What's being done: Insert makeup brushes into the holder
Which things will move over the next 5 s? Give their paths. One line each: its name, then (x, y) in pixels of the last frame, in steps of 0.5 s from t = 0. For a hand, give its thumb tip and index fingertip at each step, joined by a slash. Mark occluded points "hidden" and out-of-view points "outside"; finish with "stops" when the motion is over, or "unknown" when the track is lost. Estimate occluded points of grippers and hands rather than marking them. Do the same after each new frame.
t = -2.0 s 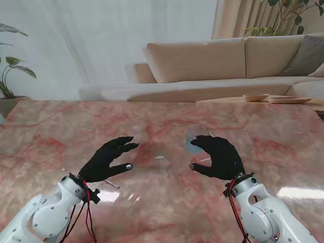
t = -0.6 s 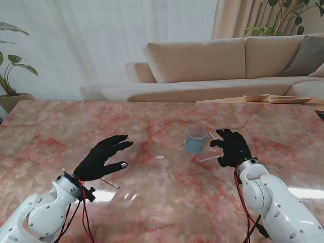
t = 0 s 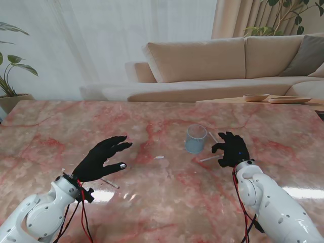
pale pink makeup brush: (217, 156) (216, 156) (218, 156) (223, 156) (221, 143) (219, 133) (212, 125) (208, 129) (204, 133) (199, 136) (199, 136)
right hand: (219, 160)/(213, 151) (217, 158)/(214, 153) (218, 157)/(217, 154) (223, 157)/(222, 154) (223, 143)/(221, 141) (221, 133)/(219, 131) (214, 126)/(212, 123) (210, 130)/(207, 126) (205, 134)/(203, 130) (200, 137)/(199, 126) (198, 132)/(200, 105)

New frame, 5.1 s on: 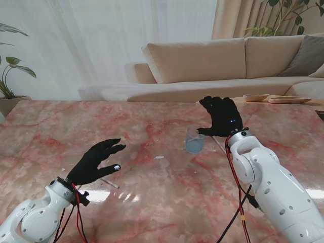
pale pink makeup brush: (220, 145) (220, 145) (220, 145) (220, 145) (219, 146) (218, 147) (219, 147) (222, 146) (226, 138) (227, 130) (223, 129)
right hand: (197, 131)/(200, 102) (212, 134)/(224, 106) (216, 149)/(226, 131) (220, 151)/(223, 140) (219, 149)/(220, 144) (217, 149)/(218, 144) (217, 149)/(218, 145) (222, 150)/(222, 145) (228, 142)/(228, 137) (231, 134)/(230, 129) (227, 132)/(225, 126)

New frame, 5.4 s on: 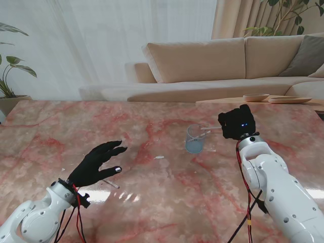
pale pink makeup brush: (219, 128) (216, 128) (215, 128) (213, 129) (205, 133) (199, 137) (196, 139) stops
left hand: (121, 170)/(127, 148) (120, 170)/(126, 148) (119, 170)/(125, 148) (118, 170)/(124, 149) (118, 172)/(123, 150) (117, 172)/(123, 150) (117, 172)/(122, 150) (117, 171)/(122, 150) (119, 171)/(125, 150) (122, 171)/(129, 150) (127, 166)/(134, 147)
right hand: (224, 130)/(221, 124) (220, 130)/(217, 124) (218, 130)/(215, 123) (214, 131)/(211, 123) (206, 135)/(202, 127) (199, 138)/(194, 130) (193, 141)/(190, 128) (189, 144)/(189, 125) (187, 144)/(191, 122) (190, 155)/(197, 131) (194, 164)/(202, 140)

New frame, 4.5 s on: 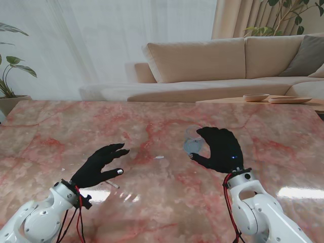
left hand: (123, 171)/(129, 150) (128, 166)/(134, 147) (109, 161)/(117, 141) (97, 166)/(109, 149) (92, 170)/(105, 155) (101, 171)/(113, 159) (105, 175)/(113, 166) (105, 181)/(110, 174) (104, 185)/(107, 179) (105, 182)/(106, 179) (105, 182)/(105, 179)
right hand: (190, 155)/(197, 131) (194, 165)/(202, 140) (195, 165)/(204, 141) (194, 165)/(202, 142) (191, 165)/(199, 143) (191, 165)/(199, 143) (191, 166)/(199, 144) stops

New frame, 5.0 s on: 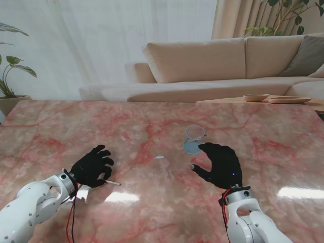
pale pink makeup brush: (101, 180) (101, 180) (102, 181) (108, 168) (131, 156) (151, 153) (164, 152) (166, 154) stops
left hand: (105, 182)/(105, 179) (105, 181)/(106, 178) (105, 183)/(106, 179) (113, 169)/(113, 165) (136, 157)/(135, 152) (155, 153)/(155, 149) (167, 153)/(166, 148) (170, 155)/(169, 149) stops
right hand: (191, 167)/(198, 146) (191, 166)/(199, 146) (190, 165)/(198, 146) (189, 164)/(197, 145) (189, 165)/(196, 144) (179, 169)/(181, 147) (167, 165)/(169, 143) (161, 166)/(160, 151) (160, 165)/(160, 154) (161, 163)/(162, 156) (162, 162)/(162, 156)

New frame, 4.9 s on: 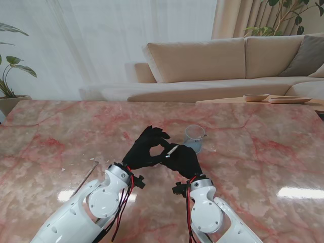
pale pink makeup brush: (166, 155) (166, 156) (170, 155) (178, 151) (190, 144) (203, 137) (210, 127) (212, 121) (207, 121) (196, 137) (196, 137)
left hand: (169, 156)/(169, 150) (169, 155)/(169, 150) (170, 154)/(171, 149) (168, 154)/(174, 144) (160, 156)/(166, 144) (153, 158)/(158, 143) (149, 160)/(154, 144) (146, 160)/(151, 145) (145, 159)/(150, 145) (144, 160)/(150, 146) (141, 159)/(145, 143)
right hand: (161, 162)/(162, 156) (163, 160)/(164, 156) (166, 160)/(166, 155) (169, 158)/(169, 152) (181, 149)/(182, 147) (194, 139)/(196, 142) (202, 129)/(204, 132) (204, 124)/(207, 127) (199, 124)/(203, 127) (197, 124)/(200, 120) (199, 118)/(207, 107)

